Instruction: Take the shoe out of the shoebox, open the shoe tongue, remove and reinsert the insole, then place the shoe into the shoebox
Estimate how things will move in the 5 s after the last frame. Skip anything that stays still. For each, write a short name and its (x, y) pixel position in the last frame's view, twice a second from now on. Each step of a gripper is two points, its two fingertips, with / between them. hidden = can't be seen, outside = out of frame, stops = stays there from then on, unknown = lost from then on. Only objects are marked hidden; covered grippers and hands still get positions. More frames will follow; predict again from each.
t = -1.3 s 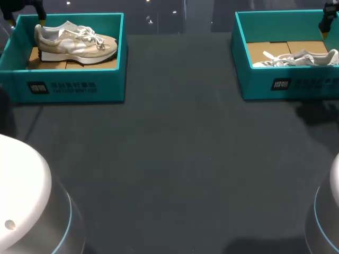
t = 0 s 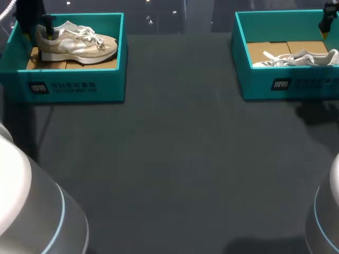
beige sneaker with white laces: (75, 45) (74, 41) (73, 37) (71, 33) (66, 14) (70, 2) (87, 4) (121, 36) (154, 69) (179, 110) (192, 134)
robot's left gripper: (48, 41)/(31, 40) (47, 47)/(34, 45) (40, 45)/(36, 45) (35, 33)/(30, 33) (26, 13)/(22, 13) outside (37, 5)/(31, 4) (69, 33)/(63, 33) (98, 64)/(92, 63) (124, 99)/(118, 98) (140, 124)/(134, 123)

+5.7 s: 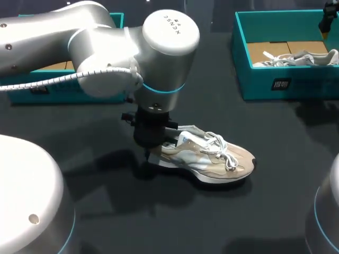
beige sneaker with white laces: (200, 157) (202, 164) (206, 167) stops
robot's left gripper: (147, 142)/(142, 141) (150, 147)/(145, 146) (155, 152)/(150, 151) (158, 154)/(149, 152) (171, 144)/(141, 142) (149, 126)/(117, 134) (143, 117)/(114, 131) (127, 119)/(103, 139) (120, 124)/(107, 147) (116, 133)/(111, 156) (117, 139)/(112, 164)

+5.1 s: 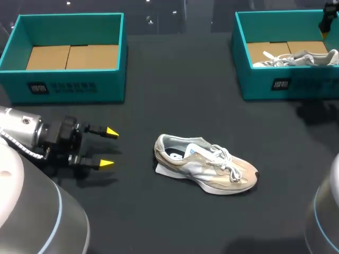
beige sneaker with white laces: (205, 167) (205, 167) (205, 167) (205, 167) (205, 167) (205, 167) (205, 167) (205, 167) (205, 165) (204, 161) (201, 161)
robot's left gripper: (117, 140)/(113, 164) (122, 141)/(117, 166) (134, 137)/(128, 160) (146, 137)/(139, 159) (157, 140)/(149, 162) (163, 142)/(154, 165) (170, 145)/(160, 167) (175, 147)/(165, 169) (178, 150)/(170, 170) (175, 149)/(170, 169) (170, 149)/(168, 169)

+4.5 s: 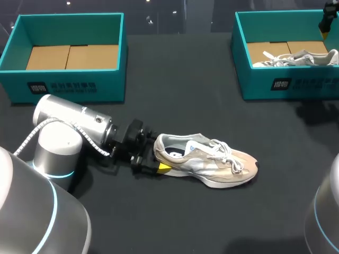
beige sneaker with white laces: (204, 161) (201, 161) (198, 160) stops
robot's left gripper: (175, 149)/(170, 169) (170, 149)/(168, 169) (166, 150)/(164, 171) stops
robot's right gripper: (323, 39)/outside (323, 39)/outside (323, 39)/outside (323, 39)/outside (323, 39)/outside (298, 54)/(330, 51) (248, 87)/(284, 84) (228, 95)/(263, 91) (213, 109)/(248, 104) (194, 126)/(227, 121) (182, 137)/(213, 131)

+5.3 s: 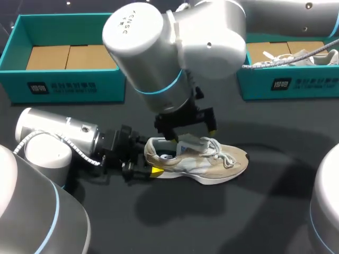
robot's right gripper: (178, 142)/(209, 135) (172, 151)/(201, 143) (172, 155)/(199, 145) (181, 155)/(204, 145) (188, 152)/(203, 145) (190, 151)/(200, 146) (196, 142)/(197, 142) (204, 140)/(205, 140) (218, 138)/(219, 137) (226, 142)/(229, 141) (231, 145)/(242, 141)

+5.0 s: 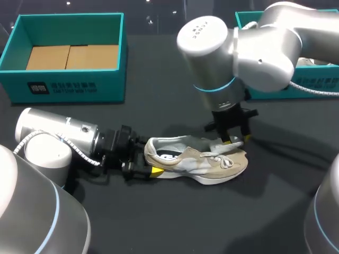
robot's right gripper: (231, 145)/(242, 141) (225, 127)/(238, 123) (203, 109)/(210, 104) (184, 119)/(184, 119) (171, 133)/(171, 133) (167, 140)/(167, 140) (166, 147)/(166, 147) (166, 152)/(166, 152) (173, 154)/(173, 154) (183, 154)/(183, 153) (187, 162)/(188, 154)

